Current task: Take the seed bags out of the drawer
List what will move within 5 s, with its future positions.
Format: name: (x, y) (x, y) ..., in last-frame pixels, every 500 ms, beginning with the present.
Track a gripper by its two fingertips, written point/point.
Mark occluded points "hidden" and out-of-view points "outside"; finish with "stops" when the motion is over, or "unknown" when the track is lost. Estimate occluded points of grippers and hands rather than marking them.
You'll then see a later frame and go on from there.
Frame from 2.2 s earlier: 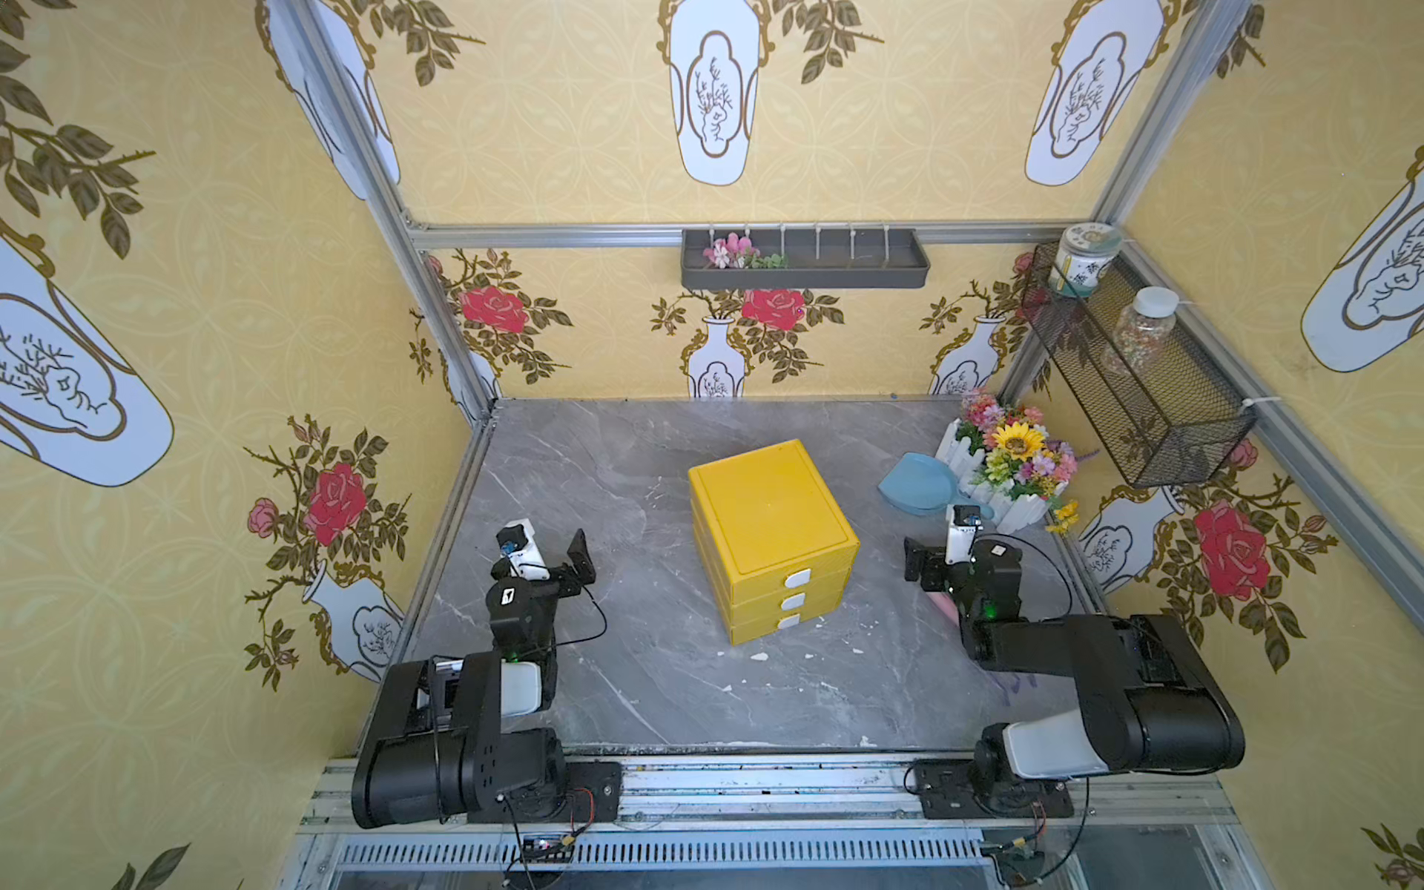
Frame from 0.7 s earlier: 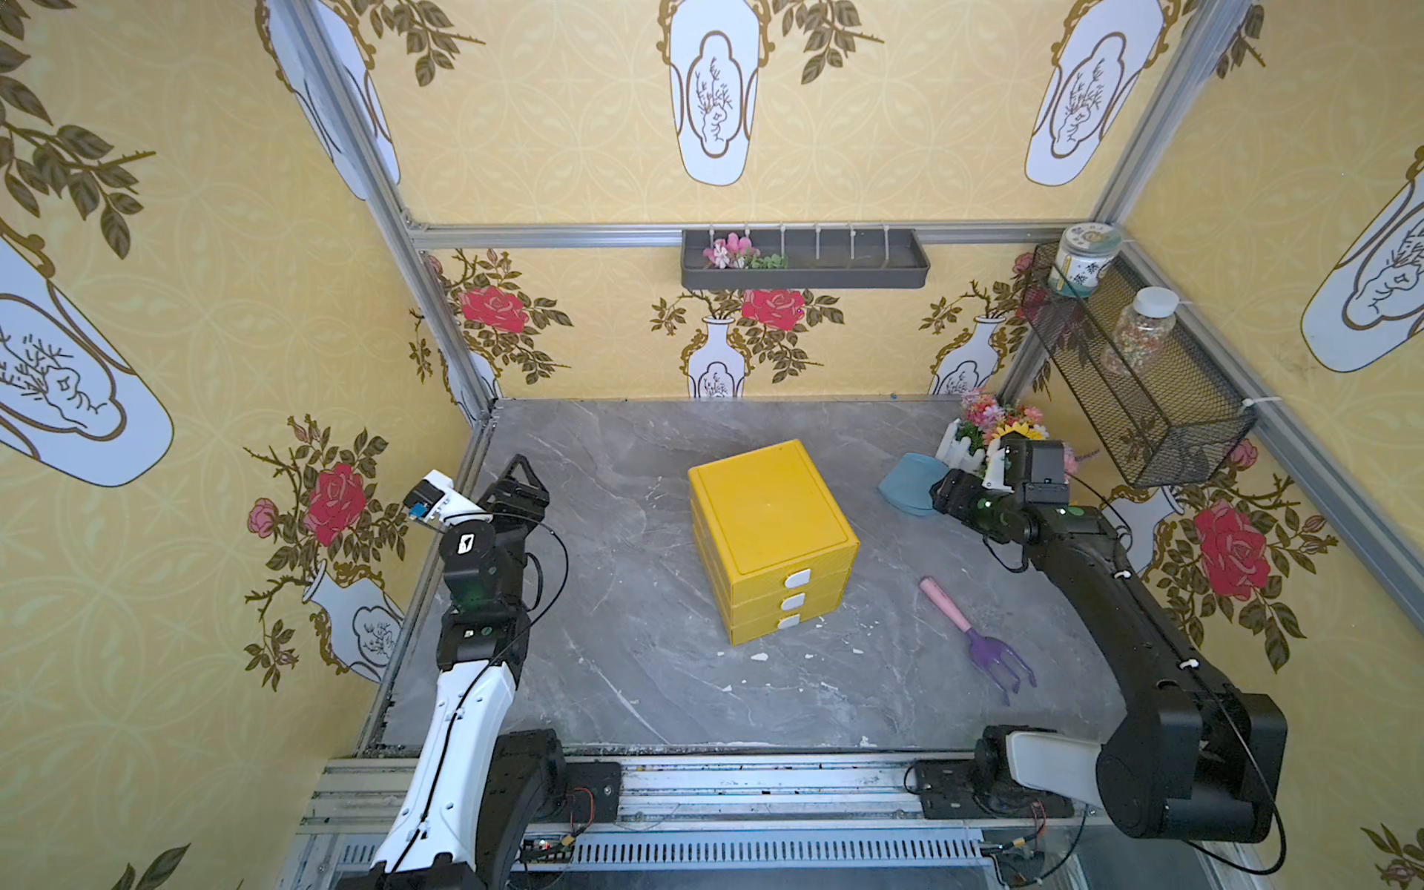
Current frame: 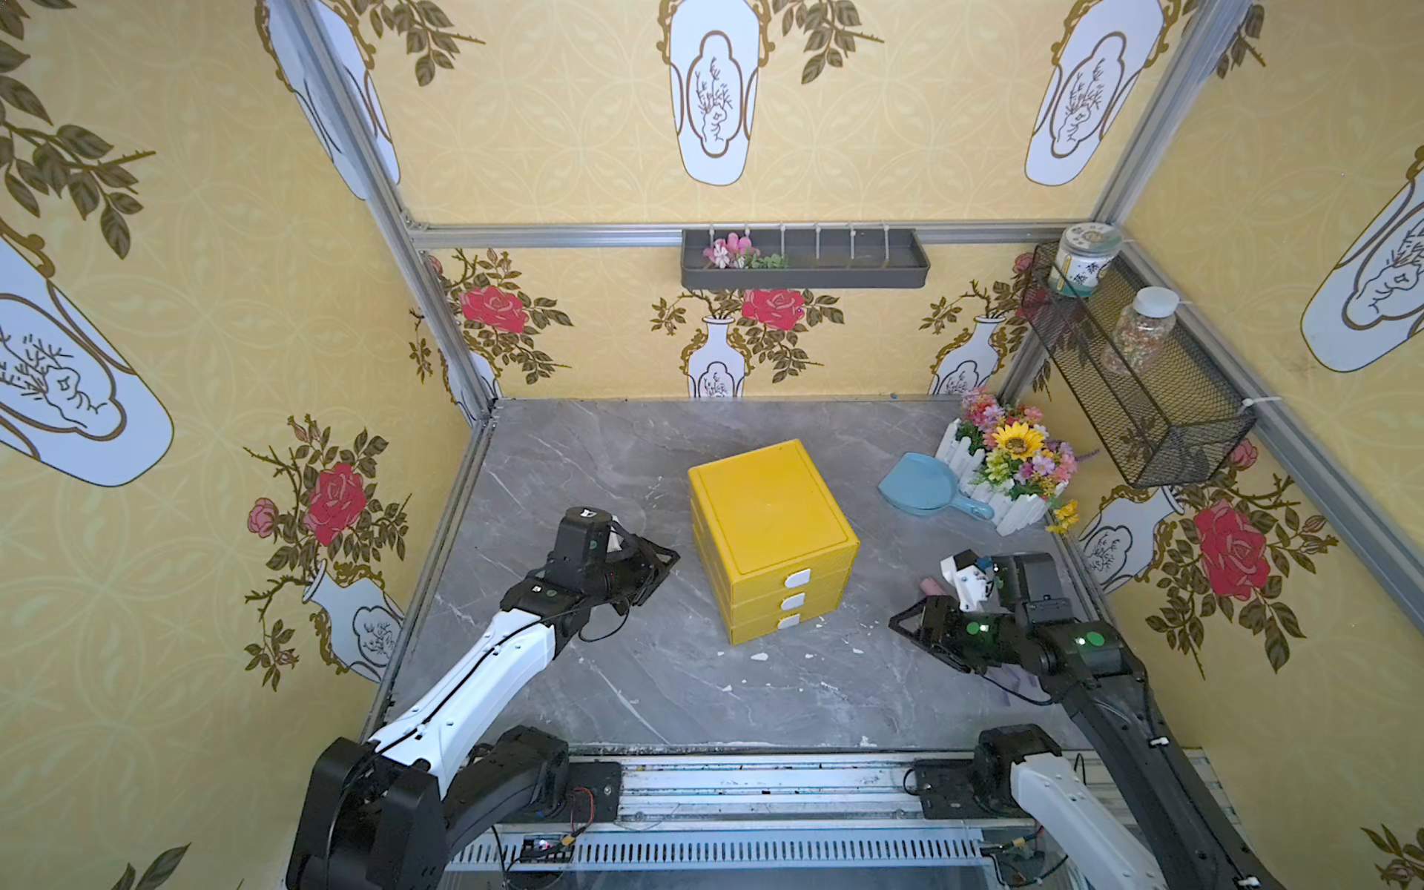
yellow drawer cabinet: (772, 541) (772, 541) (734, 494) (714, 476) (715, 477) (720, 482) (736, 501) (739, 505) (739, 505) (729, 500) (721, 496)
yellow drawer with white handle: (772, 521) (772, 521) (736, 476) (714, 458) (715, 459) (720, 464) (737, 482) (741, 485) (741, 485) (731, 480) (723, 476)
yellow drawer with white handle: (772, 545) (772, 545) (736, 501) (714, 483) (715, 483) (720, 489) (736, 506) (739, 510) (739, 510) (729, 504) (721, 501)
left gripper: (676, 554)/(674, 558) (650, 538)/(647, 545) (621, 487)/(619, 492) (611, 452)/(609, 458) (631, 419)/(629, 426) (651, 437)/(649, 446) (668, 475)/(666, 484) (662, 456)/(660, 464) (650, 423)/(647, 429) (659, 436)/(656, 443) (662, 444)/(659, 450)
right gripper: (890, 625)/(892, 619) (825, 601)/(828, 594) (785, 534)/(788, 527) (788, 497)/(790, 490) (813, 482)/(815, 475) (796, 448)/(796, 440) (780, 433)/(782, 426) (792, 471)/(795, 464) (812, 523)/(814, 516) (795, 504)/(798, 497) (801, 488)/(803, 481)

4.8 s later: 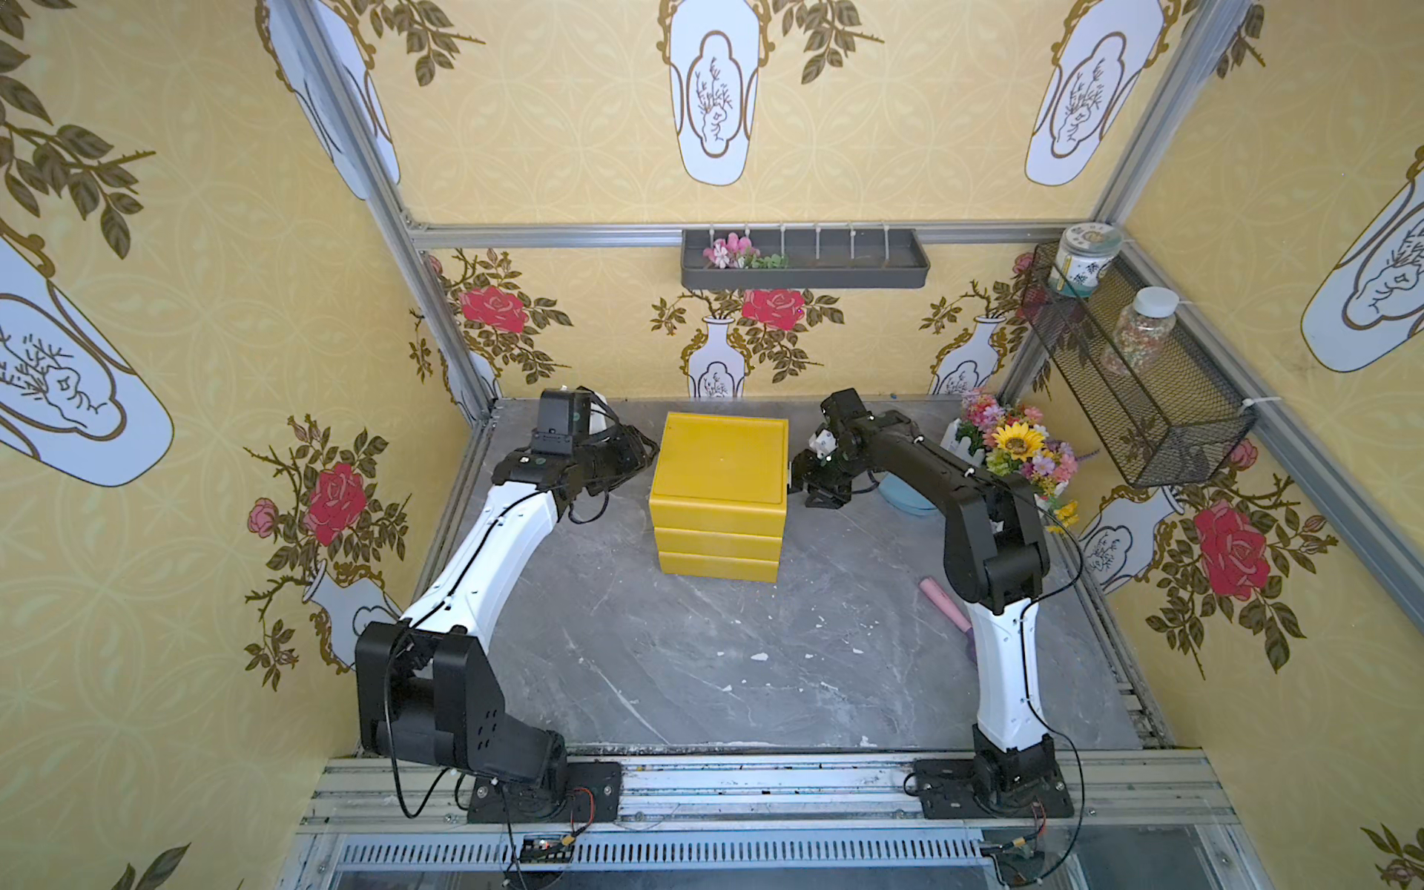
yellow drawer with white handle: (723, 476) (723, 476) (723, 476) (723, 476) (730, 476) (728, 476) (724, 476) (739, 477) (772, 477) (805, 478) (802, 478)
right gripper: (788, 489)/(790, 483) (801, 479)/(804, 473) (792, 468)/(794, 461) (790, 469)/(792, 463) (837, 461)/(839, 456) (792, 467)/(794, 461) (790, 470)/(792, 464) (806, 471)/(806, 465) (837, 470)/(837, 464) (868, 469)/(868, 463) (862, 438)/(864, 431)

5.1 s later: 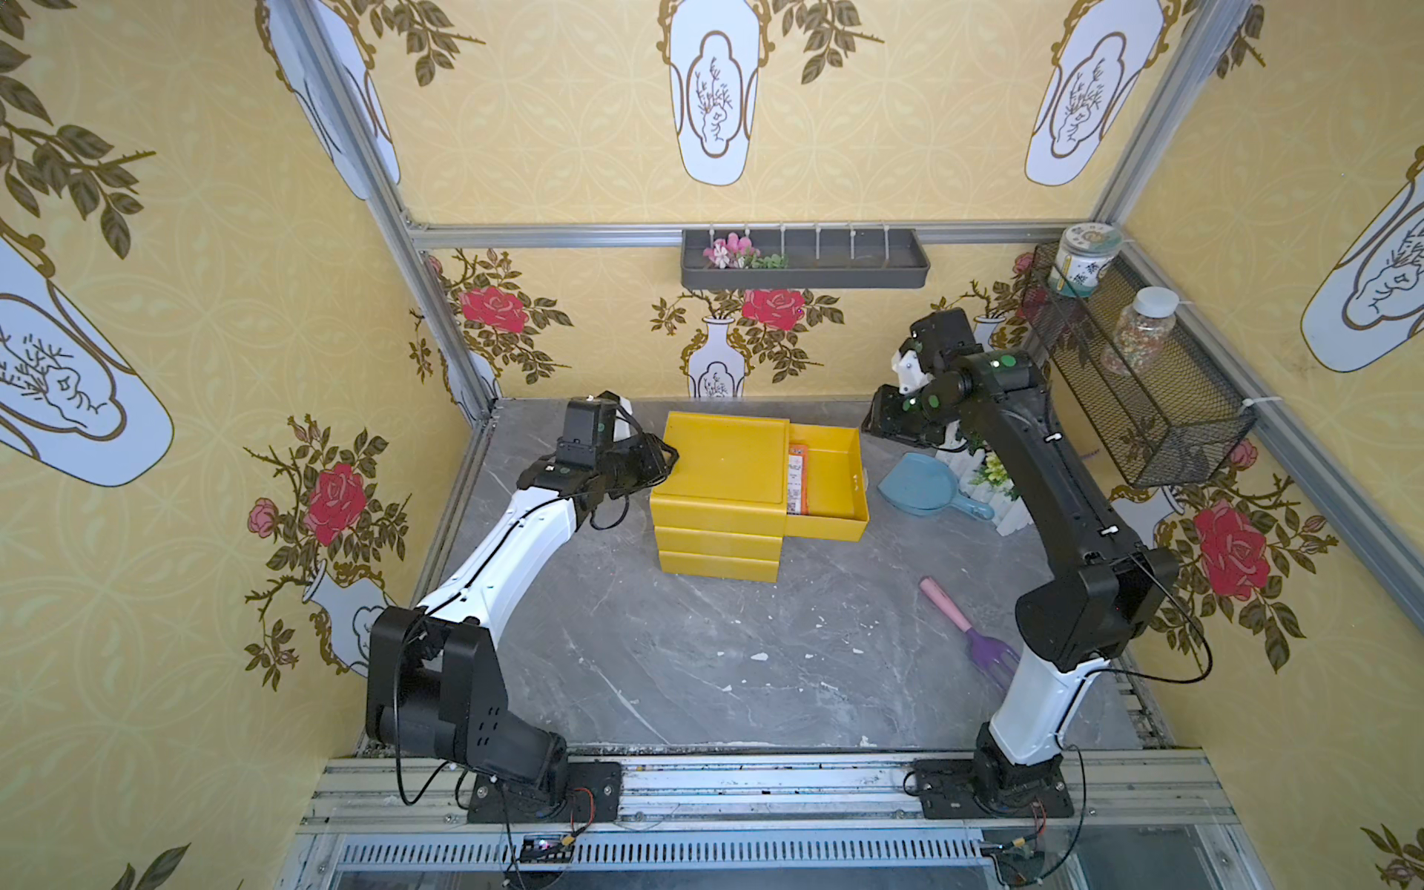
orange and white seed bag: (774, 478) (774, 478) (777, 478) (777, 478) (774, 478) (775, 478) (777, 478) (777, 478) (775, 478) (772, 478) (817, 469)
right gripper: (861, 432)/(863, 425) (801, 452)/(803, 438) (797, 467)/(801, 454) (799, 469)/(801, 456) (804, 467)/(806, 453) (804, 465)/(806, 452) (797, 463)/(801, 452) (798, 465)/(801, 455) (797, 464)/(799, 456) (794, 463)/(797, 456) (834, 441)/(837, 436)

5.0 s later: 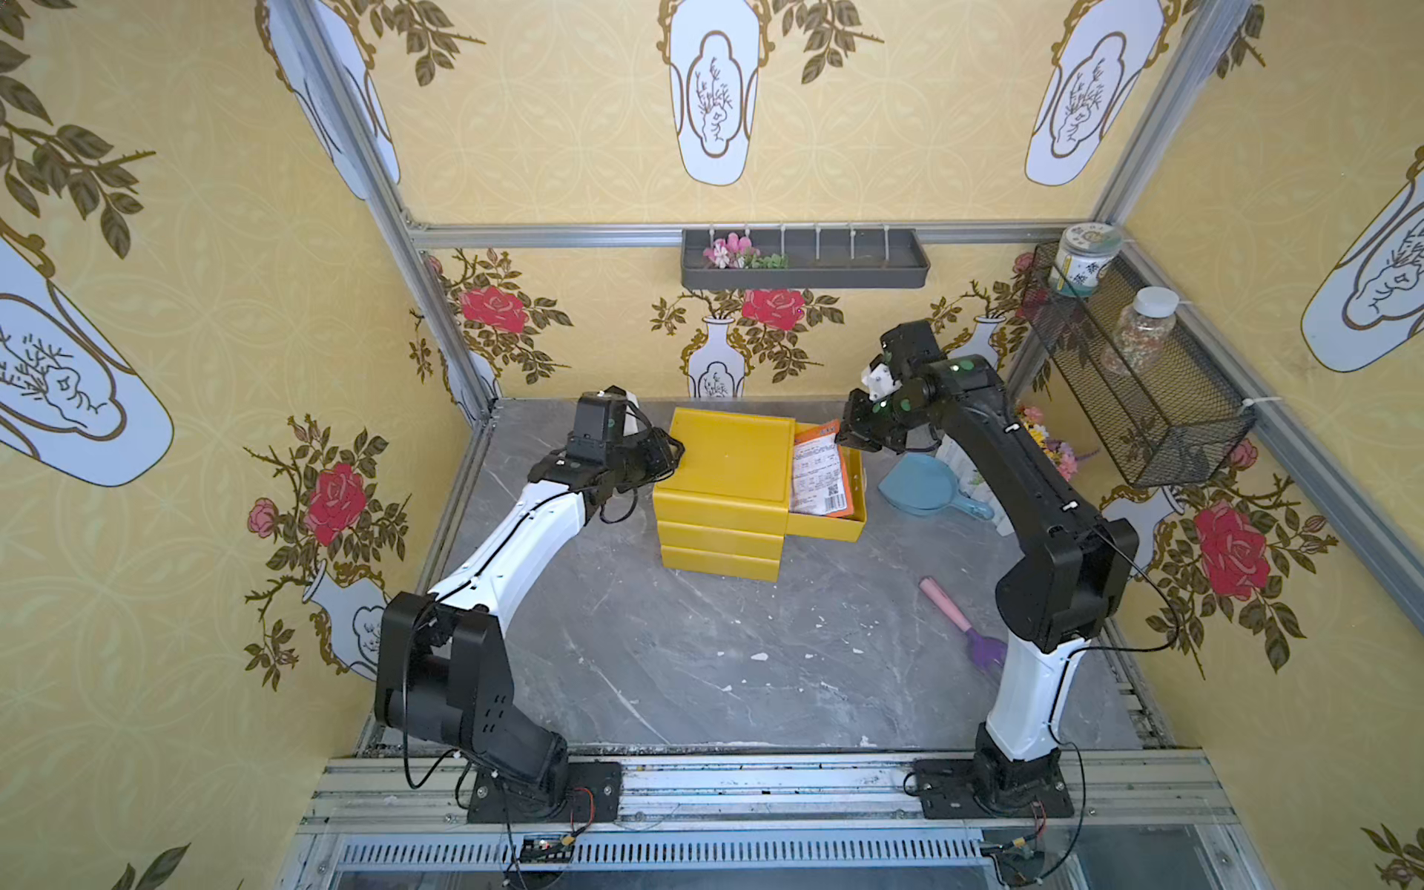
orange and white seed bag: (817, 469) (848, 458) (937, 445) (879, 530) (857, 565) stops
orange and white seed bag: hidden (777, 481) (777, 481) (777, 481) (777, 481) (777, 481) (778, 481) (776, 481) (777, 479) (810, 464) (886, 440)
right gripper: (834, 441)/(837, 436) (868, 421)/(870, 416) (966, 409)/(968, 405) (899, 496)/(901, 492) (873, 492)/(877, 483) (828, 442)/(832, 433) (805, 457)/(810, 445) (797, 468)/(801, 458) (796, 466)/(798, 460) (829, 445)/(831, 441) (907, 419)/(909, 415)

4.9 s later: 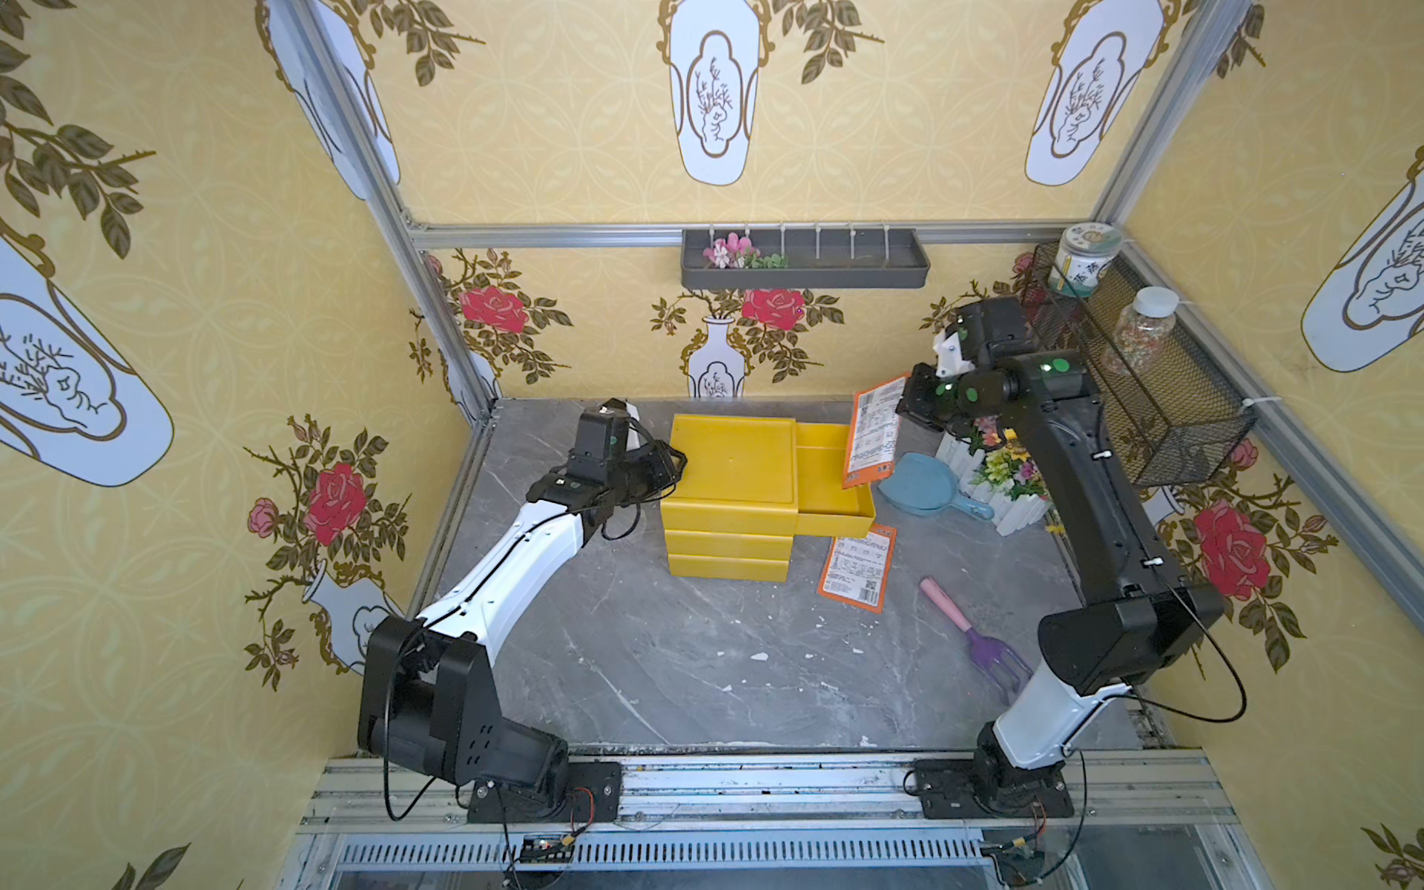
yellow drawer cabinet: (730, 496) (730, 496) (730, 496) (730, 496) (722, 496) (701, 494) stops
yellow drawer with white handle: (805, 478) (805, 478) (805, 478) (805, 478) (761, 477) (701, 474) stops
yellow drawer with white handle: (730, 503) (730, 503) (730, 503) (730, 503) (722, 502) (701, 501) (701, 501) (701, 501) (712, 501) (772, 503) (772, 503)
orange and white seed bag: (874, 432) (932, 472) (873, 535) (869, 553) stops
right gripper: (894, 412)/(897, 407) (957, 449)/(959, 445) (889, 501)/(891, 496) (873, 482)/(875, 476) (827, 484)/(830, 477) (766, 492)/(768, 485) (772, 490)/(774, 483) (763, 496)/(765, 489) (774, 498)/(776, 492) (834, 501)/(834, 494) (826, 487)/(830, 478)

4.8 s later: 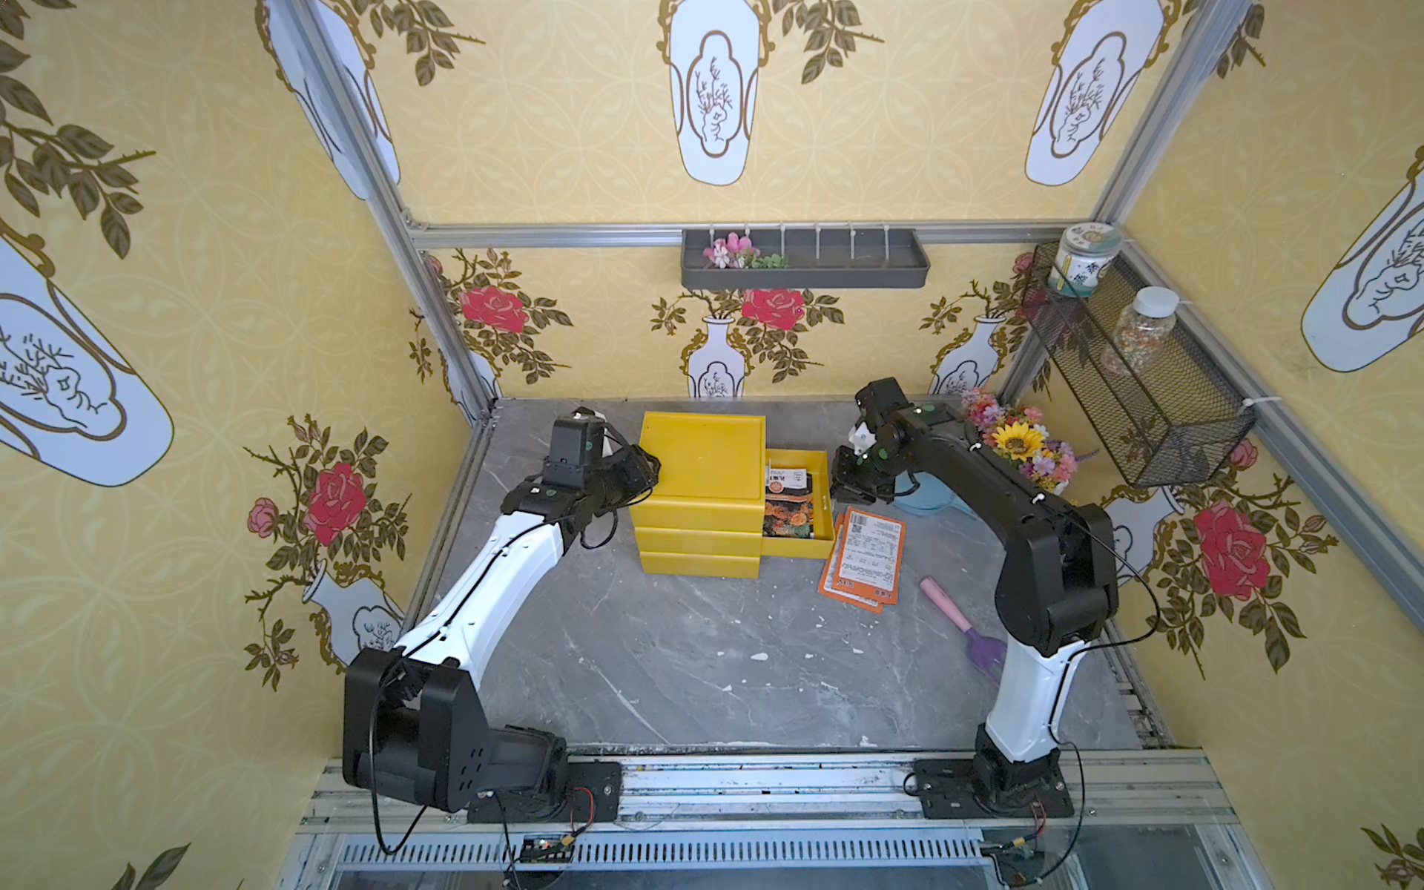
marigold-print seed bag: (783, 505) (783, 505) (783, 505) (783, 505) (783, 505) (783, 505) (783, 505) (782, 505) (779, 505) (805, 478) (849, 514)
right gripper: (830, 498)/(832, 489) (821, 469)/(825, 461) (793, 488)/(795, 477) (775, 499)/(776, 486) (780, 490)/(783, 478) (778, 489)/(782, 476) (772, 498)/(774, 484) (770, 497)/(772, 486) (770, 489)/(772, 483) (821, 458)/(823, 452) (862, 488)/(864, 481)

